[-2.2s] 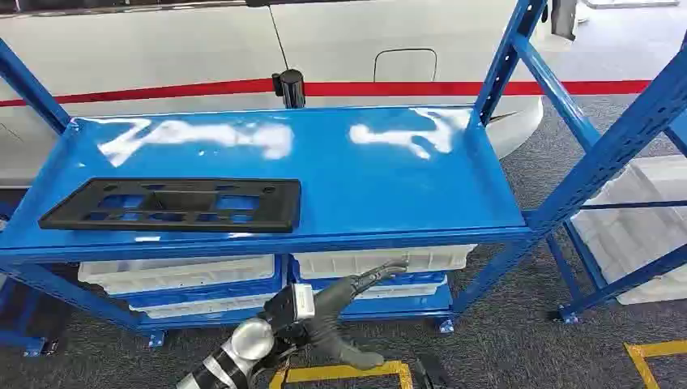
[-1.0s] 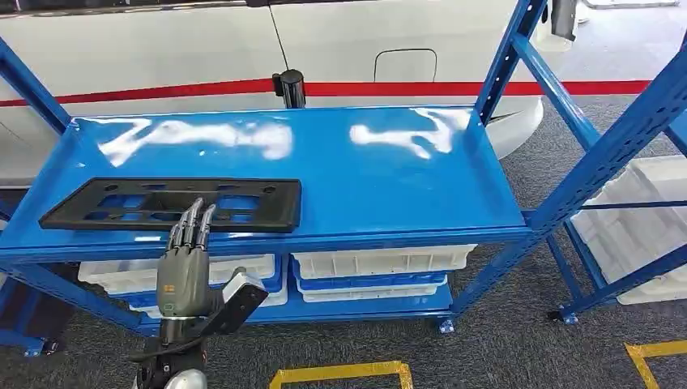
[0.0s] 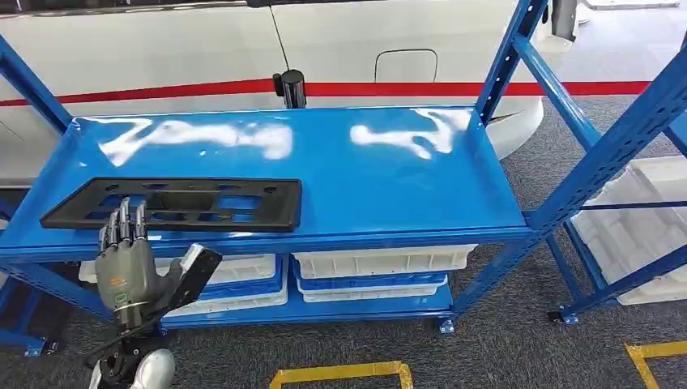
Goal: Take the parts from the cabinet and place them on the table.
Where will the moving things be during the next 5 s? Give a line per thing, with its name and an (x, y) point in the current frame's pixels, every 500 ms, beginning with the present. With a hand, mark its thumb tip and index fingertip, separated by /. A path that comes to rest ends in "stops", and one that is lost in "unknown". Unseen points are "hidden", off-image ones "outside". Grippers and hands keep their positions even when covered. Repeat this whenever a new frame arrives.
black license plate holder: (177, 204) (180, 201) (181, 200) (181, 200) (181, 200) (181, 200) (181, 200) (180, 198) (179, 197) (173, 194) (160, 192)
left robot hand: (179, 261)/(144, 201) (184, 242)/(156, 194) (194, 232)/(175, 185) (204, 239)/(189, 184) (201, 234)/(187, 183) (195, 225)/(181, 181) (190, 217)/(176, 181) (182, 214)/(172, 187) (174, 211)/(168, 193) (167, 203)/(163, 191) (160, 189)/(159, 178)

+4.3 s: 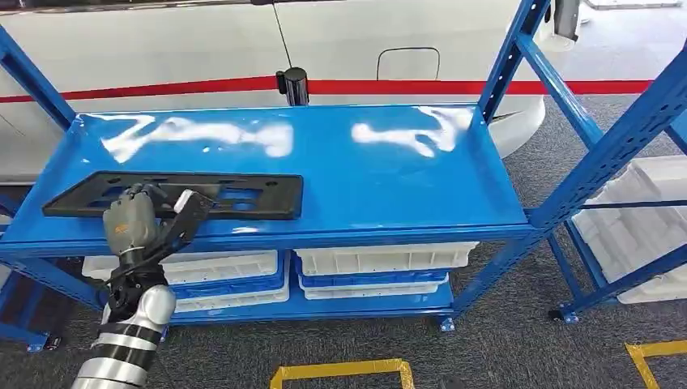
black license plate holder: (178, 196) (165, 193) (153, 190) (142, 186) (136, 187) (129, 187) (123, 181) (121, 181) (122, 179) (120, 172) (120, 163)
left robot hand: (170, 208)/(165, 197) (163, 194)/(161, 183) (156, 180)/(156, 169) (150, 170)/(152, 161) (147, 169)/(151, 163) (141, 170)/(145, 162) (134, 160)/(137, 153) (133, 161)/(136, 153) (135, 160)/(138, 152) (133, 153)/(136, 145) (134, 144)/(139, 137)

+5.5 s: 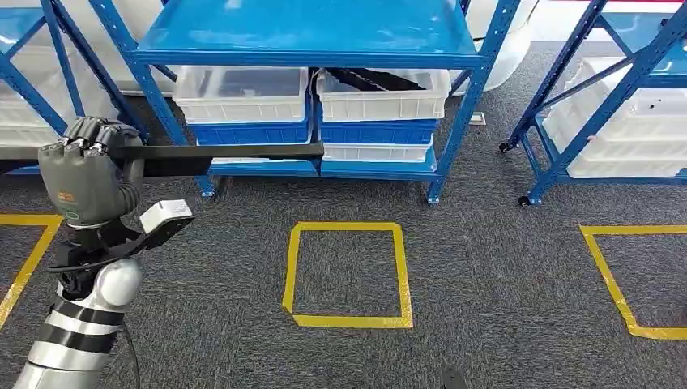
black license plate holder: (120, 159) (120, 142) (124, 142) (131, 135) (135, 133) (138, 131) (142, 133) stops
left robot hand: (133, 140)/(138, 132) (130, 121)/(134, 114) (136, 121)/(141, 114) (142, 116)/(146, 109) (145, 114)/(150, 106) (149, 112)/(154, 104) (152, 112)/(158, 104) (155, 113)/(160, 106) stops

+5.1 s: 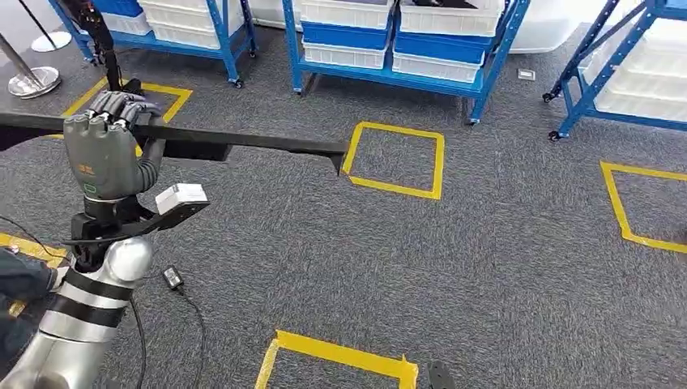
black license plate holder: (144, 138) (145, 125) (138, 118) (132, 113) (138, 110) (145, 106) (161, 112) (173, 111) (178, 111) (181, 112) (185, 113)
left robot hand: (156, 118)/(161, 111) (155, 106)/(160, 98) (148, 101)/(153, 92) (142, 95)/(148, 86) (149, 91)/(155, 82) (155, 88)/(161, 78) (168, 92)/(174, 83) (176, 89)/(181, 81) (183, 88)/(188, 81) stops

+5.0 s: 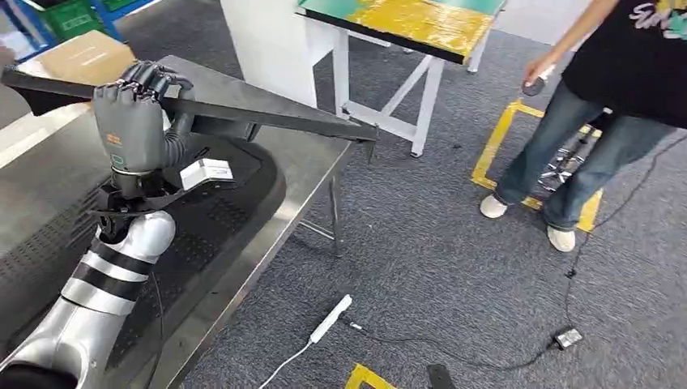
black license plate holder: (185, 113) (176, 110) (180, 110) (183, 109) (195, 109) (222, 100) (249, 80) (254, 81) (251, 96) (267, 119) (283, 157)
left robot hand: (187, 91)/(192, 84) (180, 88)/(186, 80) (186, 89)/(191, 81) (186, 87)/(192, 79) (192, 87)/(198, 78) (213, 79)/(218, 68) (243, 55)/(250, 40) (257, 61)/(264, 44) (258, 82)/(264, 66) (268, 90)/(276, 56) (278, 83)/(289, 38)

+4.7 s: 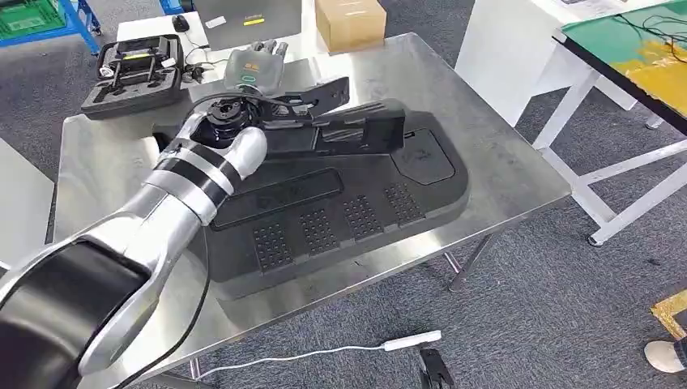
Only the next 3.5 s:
black license plate holder: (279, 131) (285, 173) (290, 207) (291, 207) (297, 204) (302, 201) (321, 199) (360, 200)
left robot hand: (274, 91)/(284, 44) (281, 78)/(292, 35) (284, 61)/(294, 22) (270, 34)/(278, 1) (259, 24)/(257, 1) (247, 14)/(235, 0) (240, 9)/(222, 0) (240, 9)/(221, 0)

